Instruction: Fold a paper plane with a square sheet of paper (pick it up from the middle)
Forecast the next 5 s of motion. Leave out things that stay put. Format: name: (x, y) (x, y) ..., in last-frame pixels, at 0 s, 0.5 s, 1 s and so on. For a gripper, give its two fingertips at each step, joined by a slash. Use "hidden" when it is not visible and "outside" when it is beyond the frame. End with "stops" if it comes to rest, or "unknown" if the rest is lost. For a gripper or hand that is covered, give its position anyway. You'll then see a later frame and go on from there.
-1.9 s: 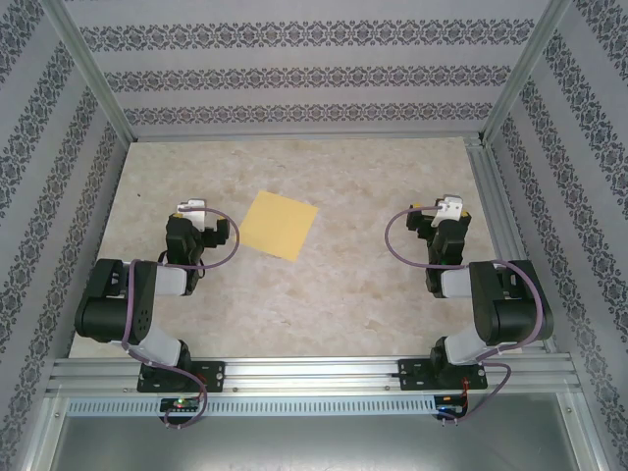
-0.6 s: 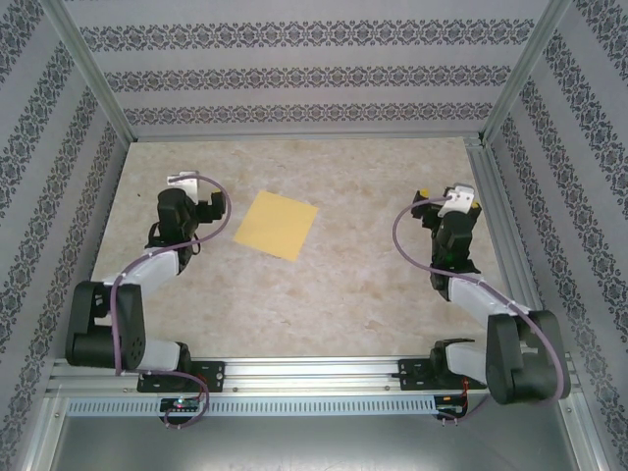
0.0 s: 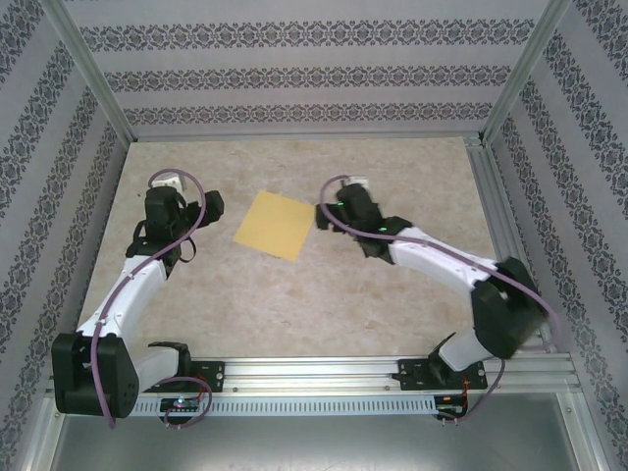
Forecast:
yellow sheet of paper: (277, 225) (277, 225) (278, 226) (304, 249) (310, 254) stops
robot's left gripper: (183, 208)/(215, 197) (184, 220)/(216, 208) (183, 222)/(215, 210) (183, 222)/(215, 210) (186, 227)/(217, 214) (186, 229)/(217, 216) (187, 230)/(218, 217) stops
robot's right gripper: (323, 210)/(357, 210) (275, 222)/(300, 217) (274, 229)/(296, 224) (307, 255)/(330, 251) (300, 245)/(332, 240) (296, 254)/(328, 249) (298, 255)/(327, 253) (299, 254)/(328, 251) (301, 269)/(334, 264) (302, 275)/(329, 272) (299, 252)/(331, 250)

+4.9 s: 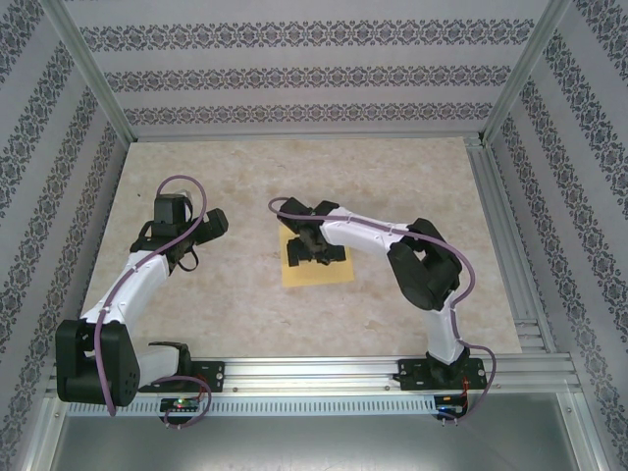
yellow sheet of paper: (315, 253) (315, 253) (314, 252) (296, 247) (287, 247) (293, 254) stops
robot's left gripper: (189, 233)/(220, 220) (190, 233)/(221, 221) (195, 235)/(225, 222) (212, 238)/(235, 227) (252, 241)/(265, 236) (282, 254)/(286, 253) (284, 256)/(286, 255) (285, 253)/(287, 252) (277, 240)/(281, 239) stops
robot's right gripper: (300, 261)/(332, 258) (299, 253)/(330, 250) (301, 252)/(323, 251) (289, 245)/(295, 245) (286, 245)/(292, 247) (295, 249)/(303, 253) (297, 254)/(309, 258) (301, 256)/(311, 259) stops

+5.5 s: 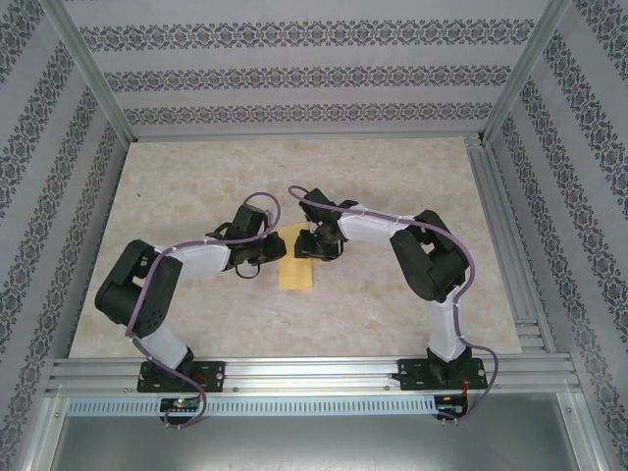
robot's right gripper: (300, 258)/(313, 260) (300, 259)/(312, 260) (299, 256)/(314, 258) (300, 245)/(307, 246) (305, 257)/(308, 258) (305, 258)/(308, 258) (307, 270)/(309, 270) (308, 282)/(310, 283) (298, 238)/(300, 239) (303, 240)/(305, 241) (301, 235)/(304, 236)

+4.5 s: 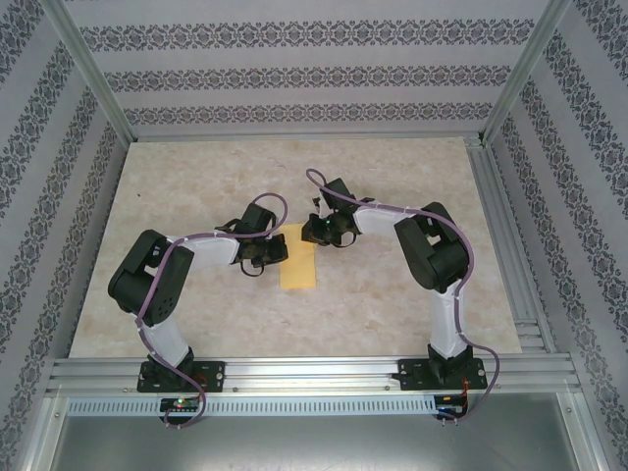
robot's left gripper: (284, 257)/(285, 257) (284, 257)/(285, 257) (284, 257)/(285, 257) (284, 257)/(285, 257) (284, 257)/(285, 257) (284, 257)/(285, 257) (286, 249)/(289, 248) (300, 249)/(301, 248) (307, 241)/(308, 241) stops
robot's right gripper: (303, 240)/(305, 241) (301, 234)/(304, 235) (301, 229)/(304, 230) (301, 225)/(304, 226) (305, 226)/(309, 227) (306, 259)/(309, 260) (304, 264)/(307, 264) (302, 268)/(305, 268) stops

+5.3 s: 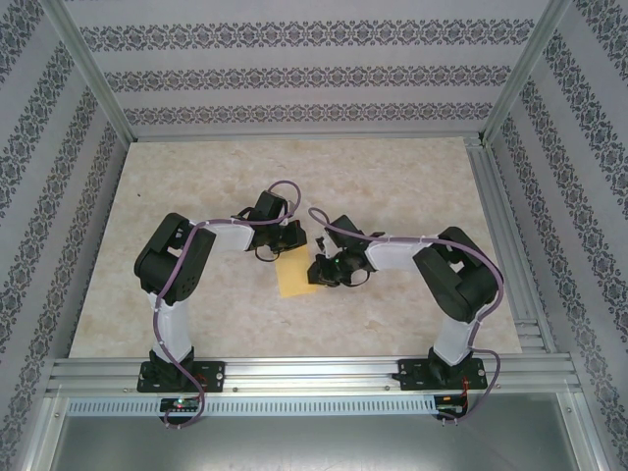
robot's left gripper: (304, 242)/(305, 242) (305, 241)/(307, 241) (312, 243)/(314, 242) (308, 253)/(310, 253) (305, 246)/(306, 245) (301, 233)/(303, 232) (301, 228)/(304, 227) (273, 225)/(281, 222) (248, 248)/(261, 242) (274, 259)/(287, 255) (309, 273)/(314, 272)
robot's right gripper: (309, 284)/(312, 284) (311, 283)/(315, 284) (306, 273)/(309, 274) (307, 276)/(310, 277) (308, 277)/(311, 278) (308, 278)/(311, 278) (308, 277)/(311, 278) (298, 282)/(302, 284) (280, 245)/(285, 246) (302, 240)/(307, 241) (309, 231)/(314, 233)

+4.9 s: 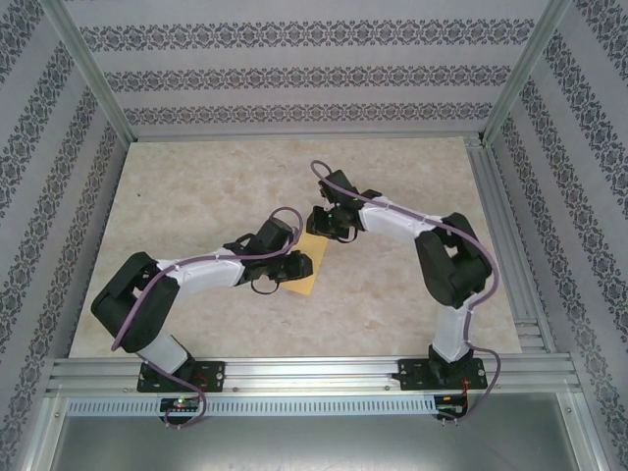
robot's left gripper: (304, 273)/(311, 271) (313, 277)/(315, 276) (314, 276)/(317, 275) (314, 276)/(315, 276) (314, 277)/(315, 276) (314, 277)/(315, 277) (314, 278)/(315, 277) (294, 263)/(310, 259) (266, 282)/(287, 274) (271, 286)/(289, 279) (271, 285)/(291, 277)
robot's right gripper: (309, 232)/(316, 234) (314, 254)/(316, 255) (314, 257)/(315, 258) (313, 254)/(315, 254) (316, 256)/(318, 256) (321, 246)/(323, 246) (331, 226)/(334, 226) (327, 227)/(335, 230) (309, 244)/(317, 245) stops

